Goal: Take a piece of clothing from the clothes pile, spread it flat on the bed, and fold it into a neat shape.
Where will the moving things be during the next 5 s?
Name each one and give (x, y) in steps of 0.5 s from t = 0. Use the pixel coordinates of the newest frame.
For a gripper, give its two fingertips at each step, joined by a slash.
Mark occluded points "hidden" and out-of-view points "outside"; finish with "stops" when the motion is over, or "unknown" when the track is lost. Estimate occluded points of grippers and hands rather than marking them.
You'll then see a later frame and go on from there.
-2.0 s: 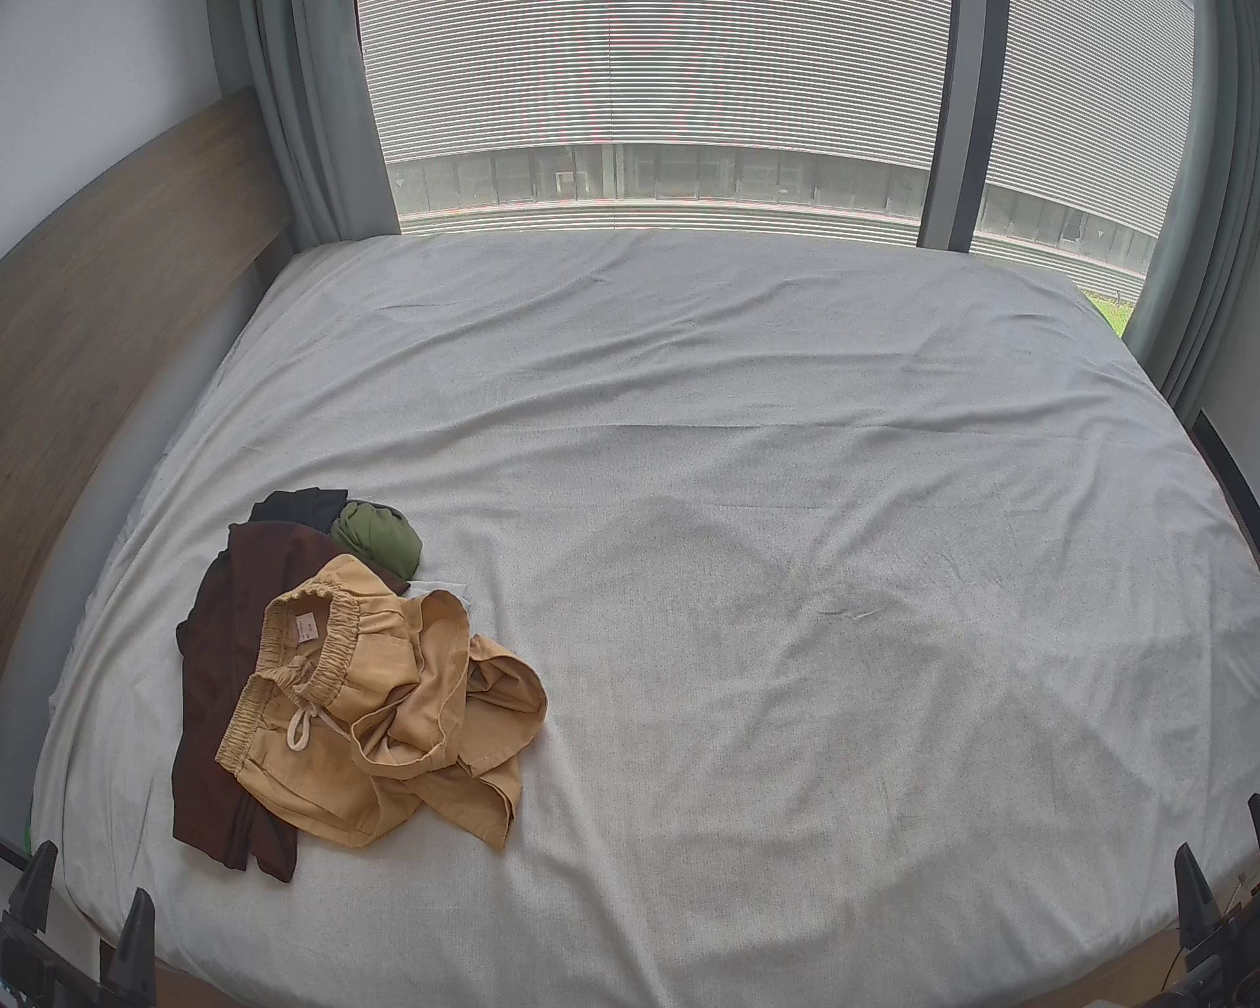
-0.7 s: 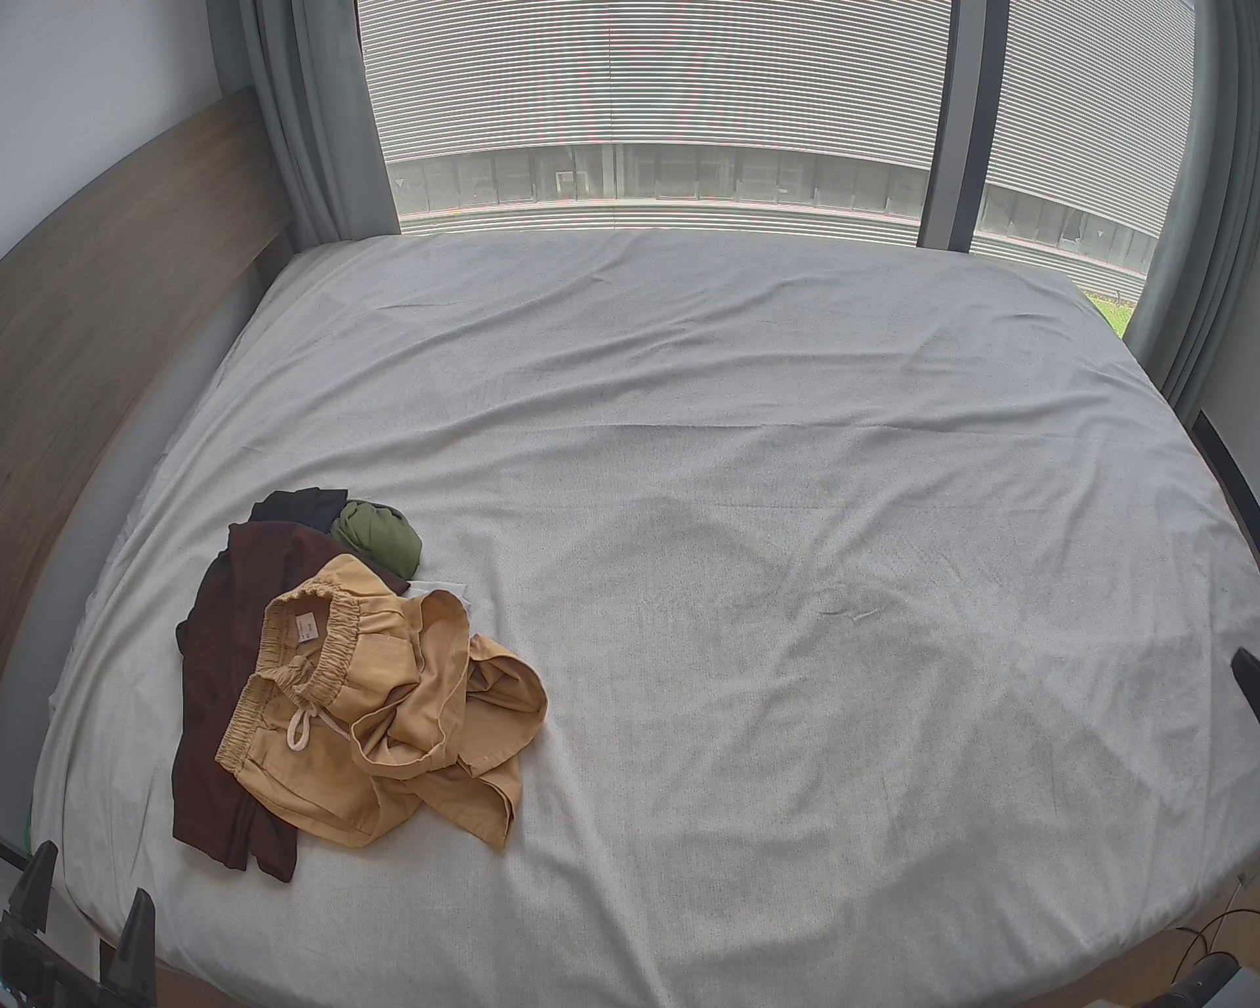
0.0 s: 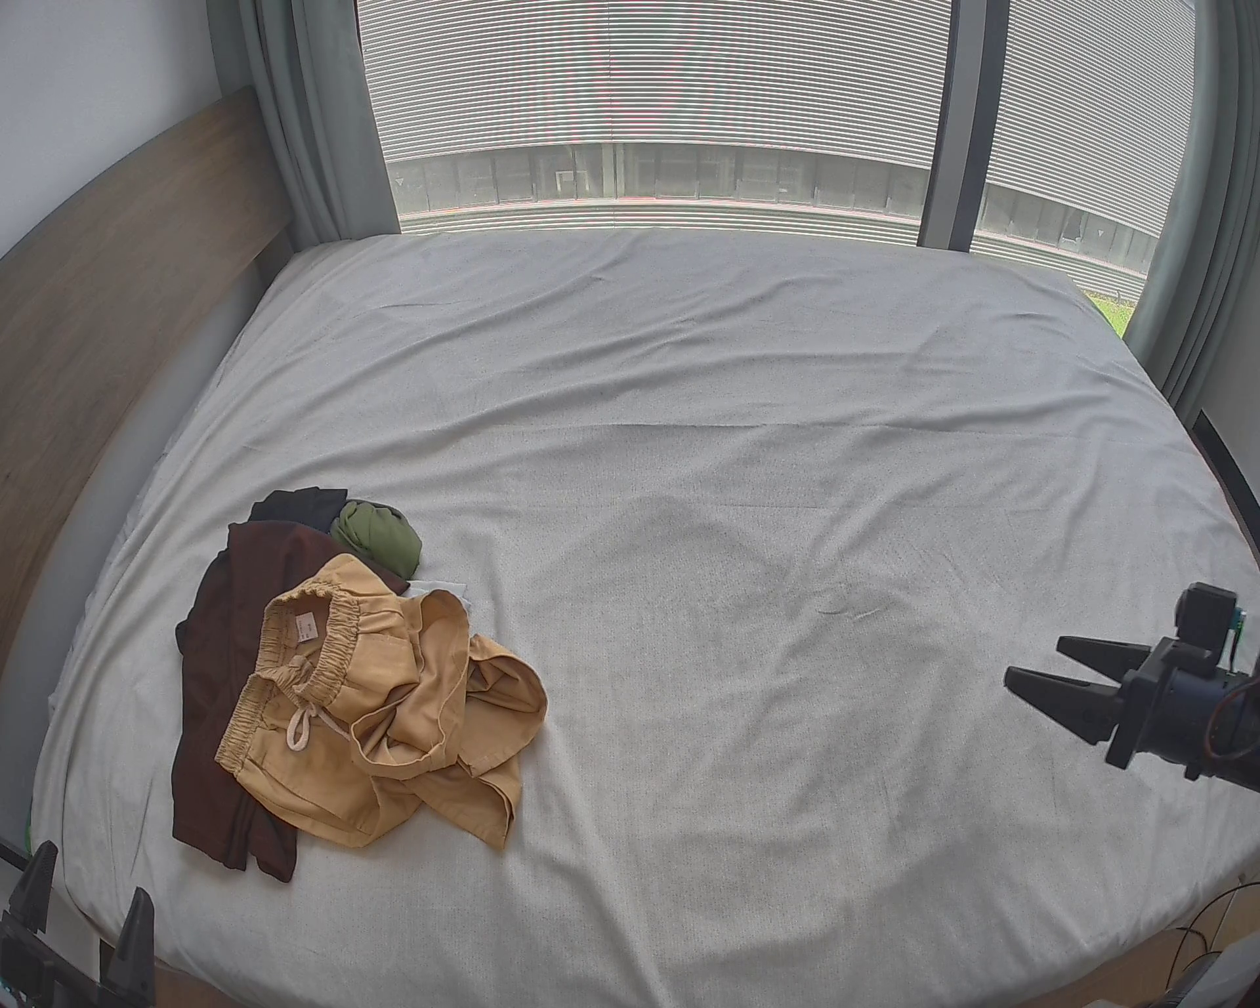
robot's right gripper: (1017, 663)/(1068, 633) (920, 673)/(978, 646) (830, 730)/(896, 698) (725, 775)/(796, 745) (657, 780)/(732, 756) (604, 771)/(682, 758) (531, 787)/(614, 775) (482, 794)/(567, 786) (458, 819)/(543, 812) (442, 818)/(531, 812) (435, 823)/(525, 816)

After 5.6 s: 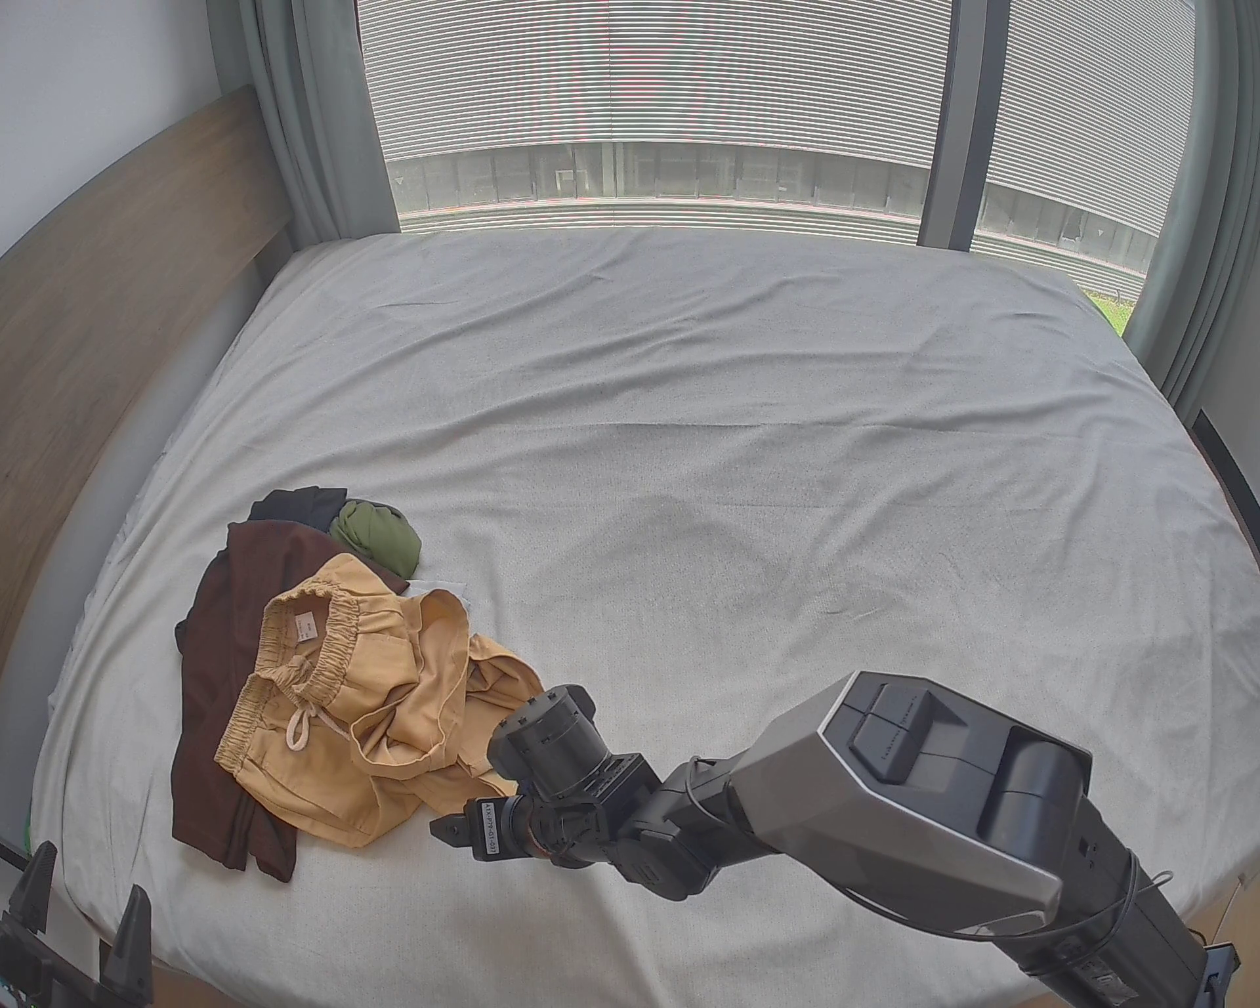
tan drawstring shorts: (386, 709) (386, 709) (386, 709) (386, 709) (386, 709) (386, 709) (387, 710) (392, 715) (413, 725) (453, 730) (478, 736)
robot's right gripper: (435, 816)/(526, 810) (481, 812)/(485, 812) (490, 823)/(494, 823) (443, 822)/(533, 817) (444, 814)/(529, 809) (491, 821)/(495, 821) (522, 826)/(526, 826) (571, 827)/(576, 827) (640, 826)/(644, 826) (715, 805)/(719, 805) (770, 799)/(775, 799)

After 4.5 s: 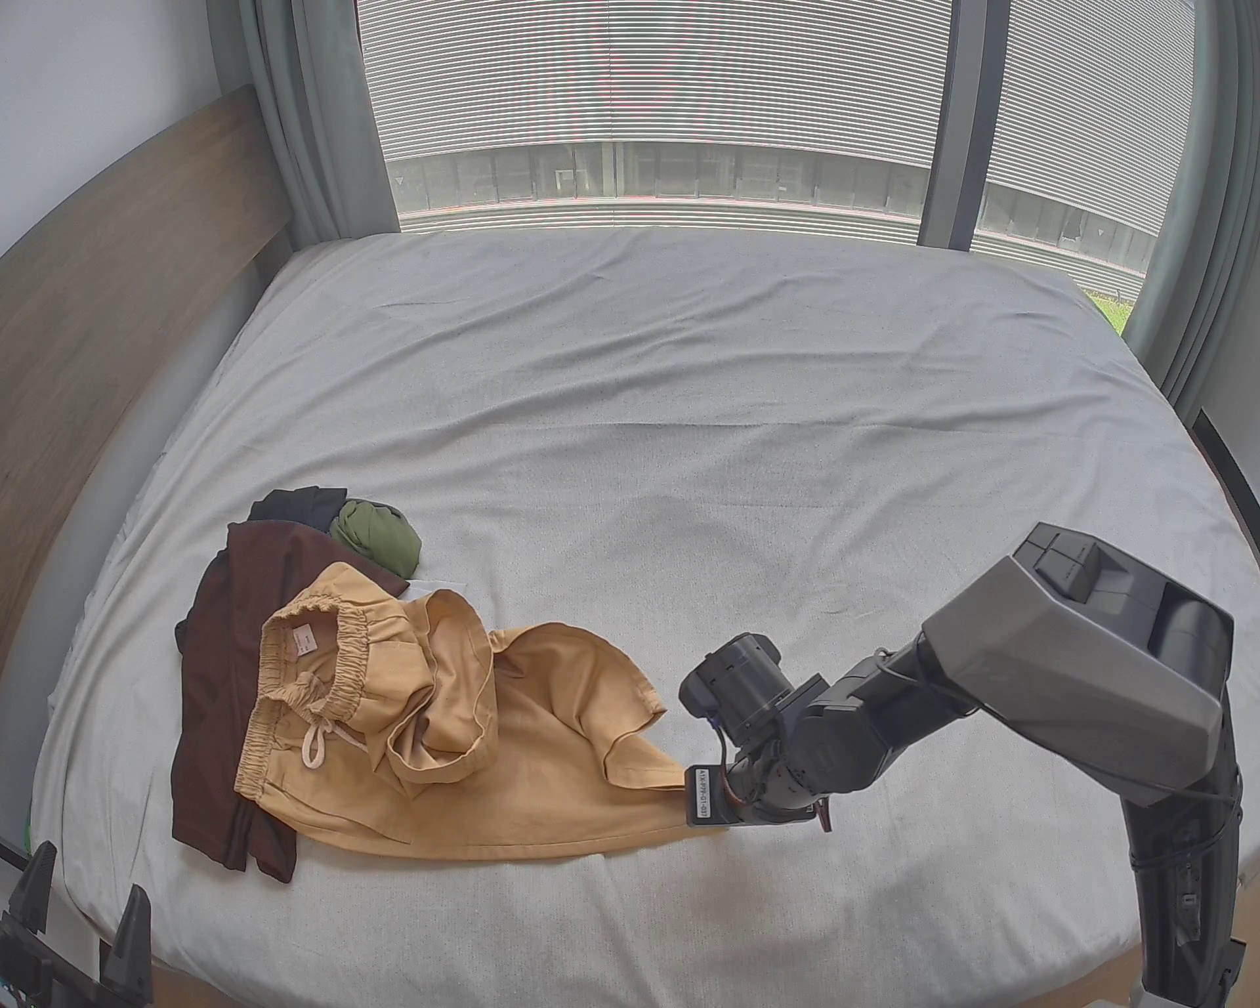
tan drawstring shorts: (453, 730) (478, 736) (503, 741) (528, 746) stops
robot's right gripper: (715, 805)/(719, 805) (770, 799)/(775, 799) (803, 811)/(808, 811) (814, 803)/(818, 803) (747, 803)/(834, 803) (725, 810)/(805, 809) (766, 812)/(771, 812) (804, 816)/(809, 816) (770, 806)/(804, 806) (705, 807)/(792, 806) (687, 807)/(767, 810)

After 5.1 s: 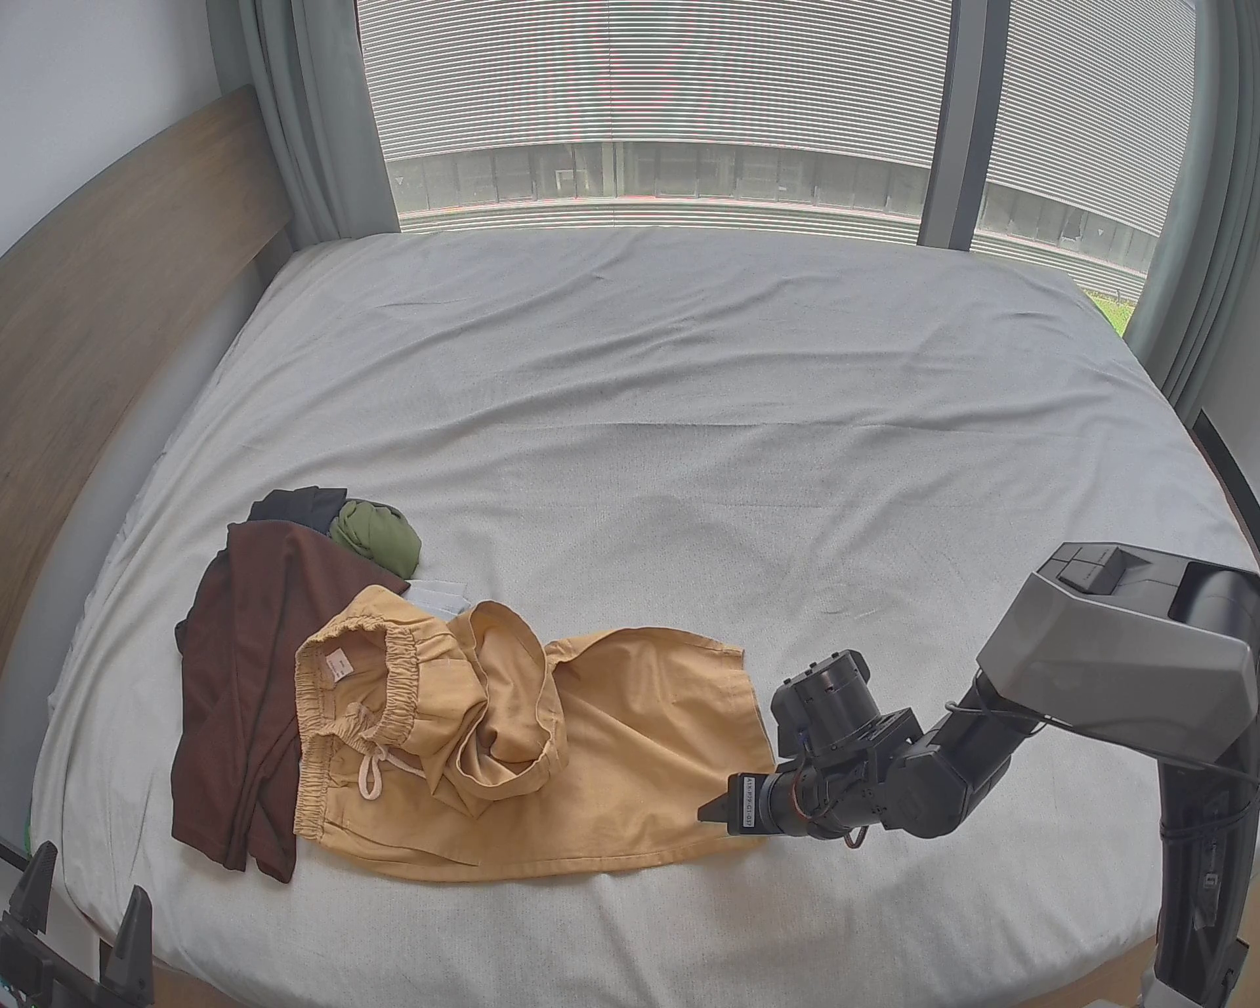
tan drawstring shorts: (528, 746) (534, 750) (562, 766) (584, 776) (608, 786) (618, 789) stops
robot's left gripper: (53, 843)/(138, 888) (53, 843)/(138, 888) (53, 843)/(138, 888) (53, 843)/(138, 888) (53, 843)/(138, 889) (54, 843)/(139, 889) (49, 835)/(135, 886) (11, 678)/(66, 756) (210, 503)/(283, 551) (337, 592)/(426, 621) (389, 621)/(469, 617)
robot's right gripper: (699, 807)/(755, 809) (741, 813)/(745, 813) (786, 818)/(790, 818) (811, 832)/(816, 832) (849, 835)/(853, 835) (830, 826)/(860, 826) (806, 726)/(886, 727) (764, 615)/(844, 608) (746, 588)/(820, 576) (752, 584)/(822, 575) (764, 580)/(833, 576)

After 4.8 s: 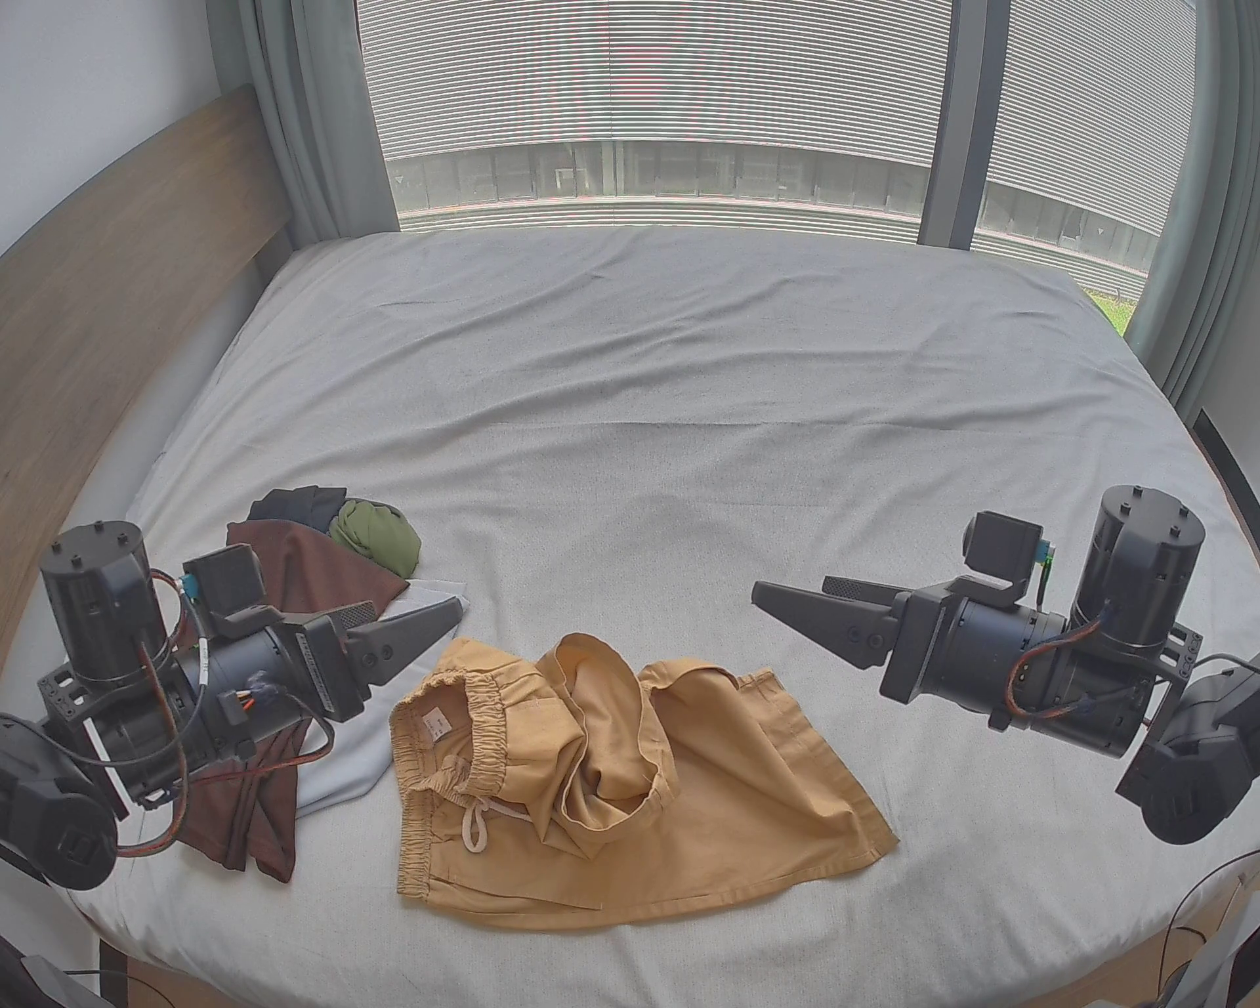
robot's left gripper: (371, 604)/(454, 606) (409, 656)/(486, 647) (430, 686)/(502, 669) (448, 700)/(517, 678) (483, 694)/(554, 675) (504, 691)/(571, 666) (530, 666)/(534, 665) (506, 658)/(510, 656) (473, 633)/(476, 632) (471, 648)/(475, 646) (478, 666)/(481, 665)
robot's right gripper: (760, 582)/(829, 575) (767, 582)/(836, 578) (771, 583)/(840, 580) (778, 577)/(847, 577) (783, 576)/(851, 577) (785, 576)/(852, 577) (785, 577)/(852, 578) (775, 588)/(844, 587) (769, 608)/(839, 605) (711, 652)/(787, 643) (625, 642)/(704, 646)

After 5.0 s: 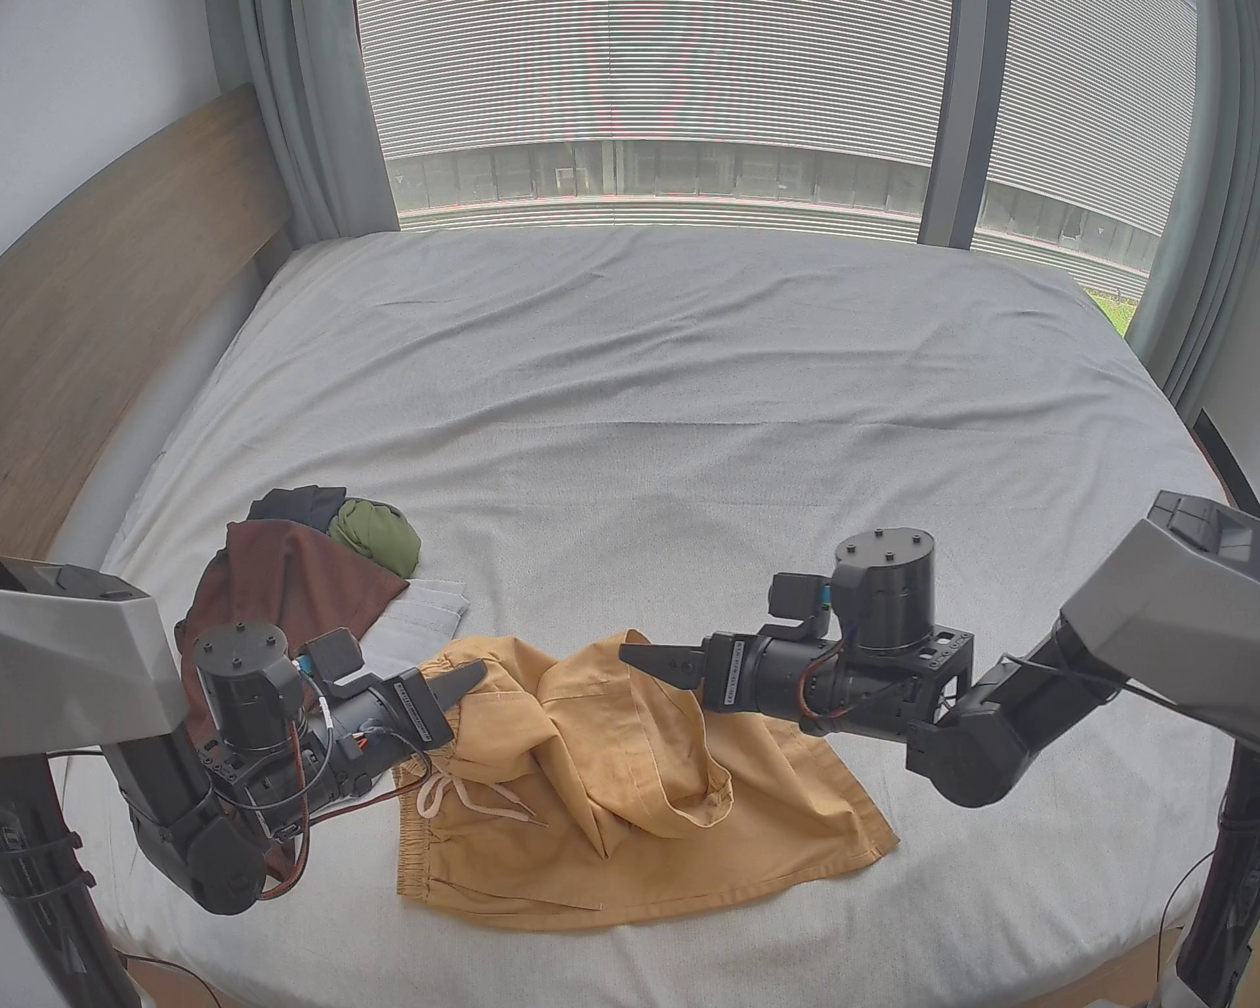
robot's right gripper: (625, 642)/(704, 646) (565, 666)/(645, 676) (559, 677)/(629, 685) (612, 687)/(616, 687) (730, 662)/(733, 663) (781, 700)/(783, 701) (755, 715)/(781, 724) (727, 677)/(758, 686) (687, 698)/(720, 702) (671, 697)/(705, 697) (693, 692)/(694, 692)

